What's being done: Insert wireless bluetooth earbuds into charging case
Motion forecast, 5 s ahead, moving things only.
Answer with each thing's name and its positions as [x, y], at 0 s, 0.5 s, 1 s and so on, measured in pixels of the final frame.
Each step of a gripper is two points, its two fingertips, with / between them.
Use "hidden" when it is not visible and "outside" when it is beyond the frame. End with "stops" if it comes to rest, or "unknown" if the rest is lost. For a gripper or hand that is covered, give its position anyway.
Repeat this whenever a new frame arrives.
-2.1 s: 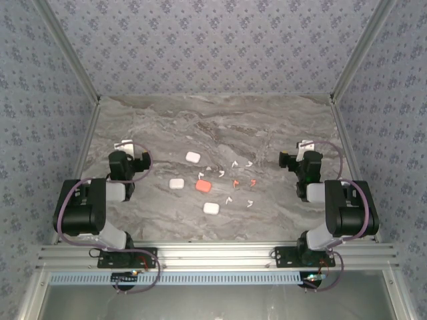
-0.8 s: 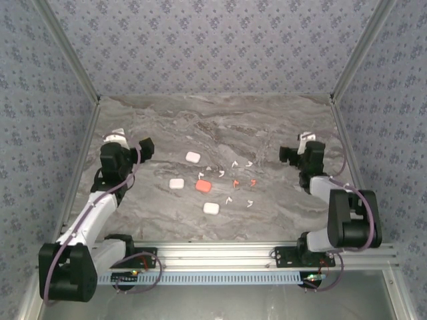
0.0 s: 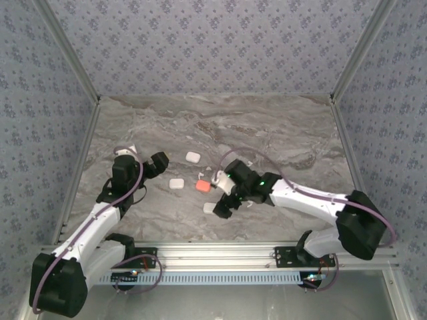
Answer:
white charging case: [211, 208] [211, 208] [212, 202] [219, 180] [222, 167] [220, 166] [221, 157] [220, 147] stops
robot's left gripper: [146, 163]/[164, 155] [144, 164]/[162, 155] [143, 166]/[162, 158] [168, 157]/[181, 156] [203, 160]/[211, 165] [217, 164]/[222, 167] [219, 162]/[221, 163] [218, 147]/[220, 150] [220, 146]/[222, 150] [222, 148]/[223, 152] [223, 149]/[224, 154]
robot's right gripper: [215, 209]/[226, 188] [211, 220]/[215, 200] [211, 214]/[213, 204] [220, 180]/[224, 170] [221, 168]/[225, 158] [218, 170]/[223, 159] [218, 172]/[227, 152] [237, 160]/[252, 141] [231, 154]/[244, 137] [229, 147]/[242, 129] [233, 137]/[248, 121]

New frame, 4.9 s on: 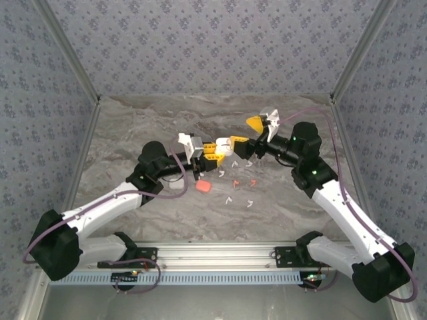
white charging case: [223, 147] [219, 153] [213, 156] [213, 157] [213, 157] [213, 157] [213, 157] [212, 159] stops
white earbud: [250, 203] [250, 203] [250, 203] [250, 203] hidden hidden hidden [237, 150] [223, 154] [220, 155] [220, 156]
robot's left gripper: [223, 149]/[224, 154] [217, 155]/[218, 159] [211, 158]/[213, 163] [211, 159]/[213, 163] [211, 159]/[213, 163] [211, 159]/[213, 163] [210, 161]/[212, 165] stops
robot's right gripper: [231, 137]/[246, 121] [252, 136]/[268, 129] [257, 178]/[267, 180] [248, 200]/[257, 201] [247, 202]/[254, 203] [247, 201]/[252, 201] [246, 180]/[251, 179] [239, 153]/[243, 149] [223, 156]/[226, 150] [219, 157]/[222, 151] [219, 159]/[221, 154]

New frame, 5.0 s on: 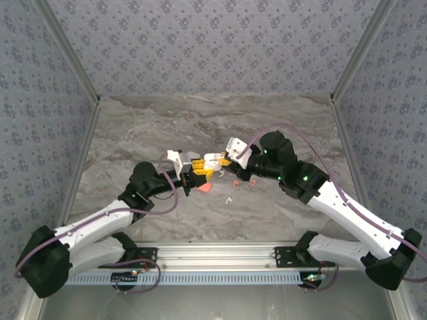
white charging case: [213, 162] [213, 161] [213, 160] [213, 159] [213, 159] [213, 159] [212, 158] [203, 153] [201, 156] stops
white earbud: [220, 156] [220, 156] [220, 155] [220, 155] [218, 155] [219, 157] [216, 160] [207, 155] [206, 158] stops
robot's left gripper: [211, 164]/[213, 168] [212, 165]/[213, 169] [212, 162]/[214, 166] [212, 161]/[214, 164] [212, 161]/[214, 165] [213, 161]/[214, 165] [212, 160]/[214, 164] [201, 157]/[203, 161] [199, 159]/[202, 163] stops
robot's right gripper: [219, 159]/[221, 154] [219, 160]/[221, 155] [221, 155]/[224, 149] [220, 155]/[223, 149] [219, 154]/[222, 148] [219, 158]/[222, 151] [227, 153]/[234, 142] [237, 165]/[244, 161] [226, 197]/[233, 194] [226, 200]/[232, 196] [226, 199]/[229, 197]

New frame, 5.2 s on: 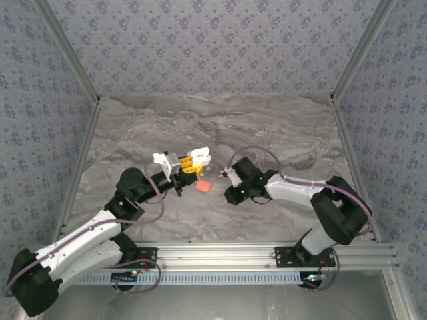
white charging case: [201, 157] [205, 159] [210, 160] [212, 160] [213, 160] [213, 161] [213, 159] [213, 159] [214, 161] [214, 162] [205, 152]
white earbud: [206, 159] [210, 161] [215, 162] hidden hidden hidden [218, 161] hidden hidden hidden hidden
white earbud: hidden [235, 159] [226, 155] [217, 154] [213, 156] [209, 158] [209, 160] [209, 160] hidden hidden hidden
robot's left gripper: [199, 160]/[202, 164] [202, 162]/[205, 165] [209, 162]/[211, 166] [211, 163]/[213, 167] [211, 163]/[213, 167] [211, 163]/[213, 167] [211, 162]/[213, 166] [212, 162]/[214, 165] [212, 162]/[214, 166] [212, 162]/[214, 166] [208, 157]/[210, 160]
robot's right gripper: [226, 197]/[229, 195] [232, 170]/[235, 168] [229, 149]/[232, 146] [213, 157]/[216, 152] [209, 157]/[212, 153] [206, 162]/[210, 153] [221, 146]/[235, 128] [210, 161]/[219, 147] [210, 163]/[216, 152] [211, 166]/[217, 154] [228, 152]/[242, 141]

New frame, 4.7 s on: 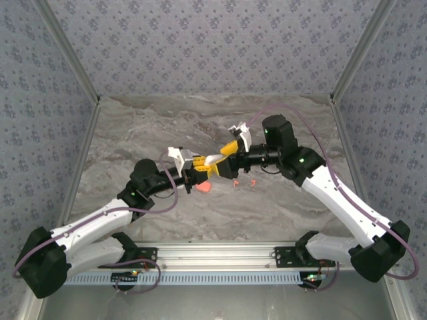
white charging case: [213, 161] [199, 146] [187, 139] [188, 142] [188, 145] [189, 146] [189, 146] [189, 146] hidden [189, 146] [189, 146]
white charging case: [193, 157] hidden [193, 157] [193, 157] [193, 157] [193, 157] [193, 157] [192, 157] [192, 157] [202, 146] [212, 150]
robot's left gripper: [212, 161]/[214, 165] [198, 148]/[200, 150] [186, 140]/[189, 140] [190, 145]/[193, 144] [184, 147]/[191, 145] [168, 139]/[177, 136] [145, 156]/[163, 150] [140, 160]/[159, 154] [140, 160]/[159, 154] [156, 153]/[170, 149] [193, 150]/[202, 152]
robot's right gripper: [212, 165]/[220, 151] [244, 144]/[261, 139] [248, 149]/[266, 148] [248, 155]/[266, 154] [241, 162]/[261, 159] [212, 162]/[230, 150] [192, 167]/[207, 152] [190, 166]/[200, 153] [190, 163]/[196, 156] [203, 153]/[209, 145] [217, 158]/[223, 149]

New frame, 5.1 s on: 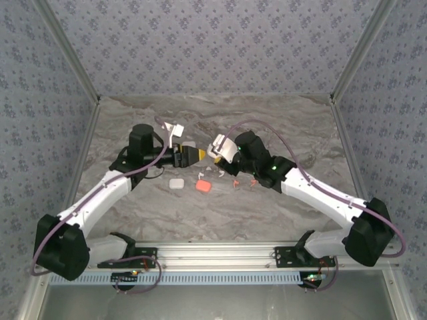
white charging case: [214, 151] [213, 151] [212, 150] [212, 150] [216, 153] [216, 153] [216, 153] [213, 155] [208, 159] stops
robot's left gripper: [197, 151]/[205, 153] [209, 153]/[213, 155] [211, 153]/[212, 154] [210, 151]/[212, 154] [215, 154]/[217, 158] [215, 153]/[217, 157] [215, 154]/[217, 158] [213, 155]/[215, 160] [205, 161]/[207, 165] stops
robot's right gripper: [216, 158]/[222, 149] [211, 160]/[216, 150] [211, 162]/[220, 146] [227, 153]/[241, 133] [219, 155]/[232, 137] [219, 152]/[233, 135] [221, 144]/[236, 128] [232, 142]/[249, 129] [240, 155]/[257, 151] [235, 158]/[247, 155] [230, 159]/[238, 157]

